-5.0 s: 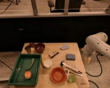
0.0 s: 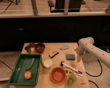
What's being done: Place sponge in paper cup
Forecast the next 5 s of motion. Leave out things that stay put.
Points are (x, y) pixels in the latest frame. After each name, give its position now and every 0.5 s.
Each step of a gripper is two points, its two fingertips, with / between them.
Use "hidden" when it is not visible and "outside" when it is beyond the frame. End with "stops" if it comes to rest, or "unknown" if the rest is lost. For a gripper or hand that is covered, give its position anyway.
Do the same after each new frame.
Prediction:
robot's right gripper: (76, 61)/(73, 51) (75, 61)/(72, 51) (74, 61)/(71, 52) (74, 61)/(71, 52) (74, 61)/(71, 52) (74, 61)/(70, 52) stops

